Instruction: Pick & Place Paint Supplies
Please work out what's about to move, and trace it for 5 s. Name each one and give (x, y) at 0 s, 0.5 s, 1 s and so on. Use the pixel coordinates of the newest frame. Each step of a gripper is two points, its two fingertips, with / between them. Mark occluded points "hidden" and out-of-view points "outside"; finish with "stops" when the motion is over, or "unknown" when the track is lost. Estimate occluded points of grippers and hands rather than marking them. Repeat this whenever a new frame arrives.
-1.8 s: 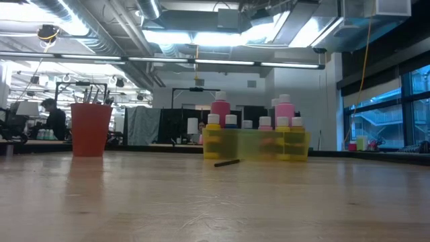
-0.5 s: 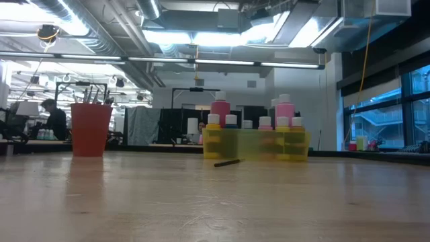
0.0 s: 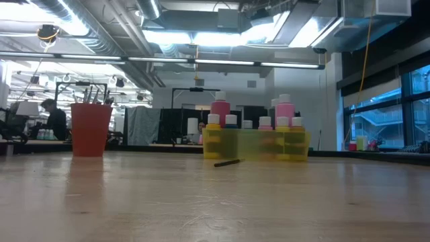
robot's left gripper: outside outside outside outside outside outside outside outside outside outside (156, 30)/(147, 28)

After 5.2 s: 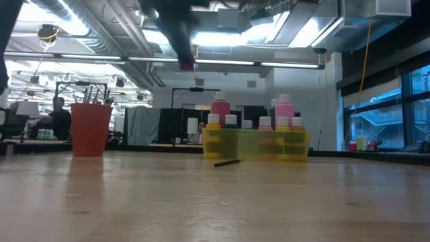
small red paint bottle: (186, 58) (197, 89) (204, 109) (206, 115) (208, 116) (208, 120) (209, 127) (209, 130) (209, 132) hidden hidden
robot's left gripper: (181, 54)/(175, 53) (195, 103)/(193, 103) (203, 106)/(201, 106) (204, 113)/(202, 113) (208, 115)/(207, 115) (207, 118)/(205, 118) (207, 128)/(205, 128) (207, 129)/(206, 129) (208, 129)/(206, 129) (205, 128)/(203, 129) (190, 100)/(188, 100)

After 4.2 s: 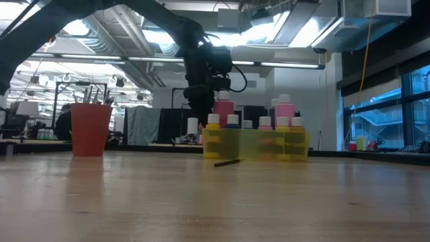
robot's left gripper: (208, 129)/(206, 129) (201, 122)/(199, 123) (177, 80)/(178, 74) (192, 44)/(197, 31) (228, 87)/(236, 77) (247, 139)/(263, 136) (245, 144)/(260, 142) (241, 161)/(256, 161) (247, 158)/(262, 158) (206, 121)/(204, 124) (192, 143)/(183, 144)

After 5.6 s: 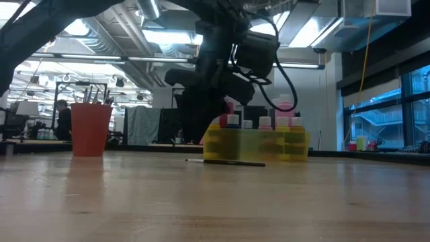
black paintbrush: (226, 162) (226, 162) (226, 162) (226, 162) (221, 154) (215, 146) (200, 129) (168, 97) (137, 65) (111, 50) (94, 58)
robot's left gripper: (191, 145)/(183, 144) (192, 152)/(184, 151) (190, 163)/(182, 163) (183, 175)/(176, 177) (182, 176)/(180, 176) (180, 170)/(180, 170) (154, 113)/(154, 113) (143, 54)/(143, 54) (117, 51)/(117, 51) (103, 30)/(103, 30) (82, 36)/(82, 36)

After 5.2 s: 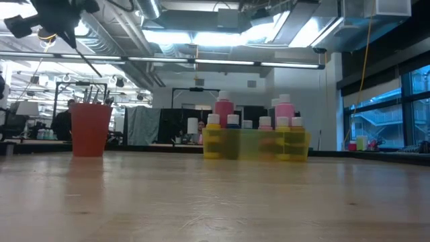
black paintbrush: (87, 61) (93, 72) (82, 89) (86, 92) (87, 100) (87, 120) stops
robot's left gripper: (75, 46)/(75, 46) (88, 56)/(88, 56) (78, 70)/(78, 70) (82, 70)/(82, 70) (88, 71)/(87, 71) (89, 74)/(85, 75) (102, 61)/(92, 65) (104, 42)/(98, 45) (79, 37)/(79, 37) outside outside

